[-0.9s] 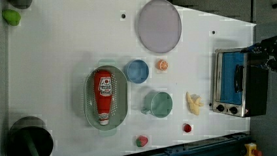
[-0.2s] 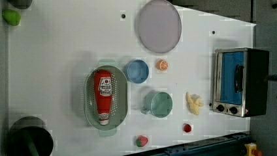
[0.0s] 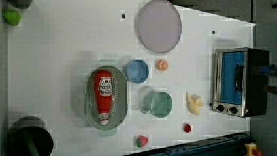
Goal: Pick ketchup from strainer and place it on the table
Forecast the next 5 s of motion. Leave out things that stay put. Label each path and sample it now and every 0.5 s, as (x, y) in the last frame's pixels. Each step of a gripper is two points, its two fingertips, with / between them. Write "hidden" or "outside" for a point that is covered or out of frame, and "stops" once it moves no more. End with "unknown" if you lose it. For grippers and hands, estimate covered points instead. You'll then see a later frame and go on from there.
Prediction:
red ketchup bottle: (103, 95) (103, 95) (103, 95) (103, 95) (103, 95) (103, 95) (105, 95) (115, 97) (134, 94) (158, 87) (199, 69)
robot gripper: (251, 70)/(266, 88) (170, 85)/(193, 93) (127, 105)/(134, 112) (113, 108)/(110, 111) (110, 104)/(100, 104) (107, 100)/(94, 100) (106, 98)/(97, 98) (114, 99)/(107, 99) (132, 96)/(126, 96) (156, 88)/(149, 88) (197, 69)/(191, 69)

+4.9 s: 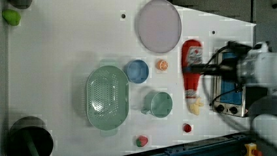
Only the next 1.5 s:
red ketchup bottle: (192, 69) (223, 69) (220, 74) (193, 78)
robot gripper: (190, 69)/(183, 70) (222, 67)/(216, 68) (219, 72)/(213, 73) (195, 77)/(189, 77)

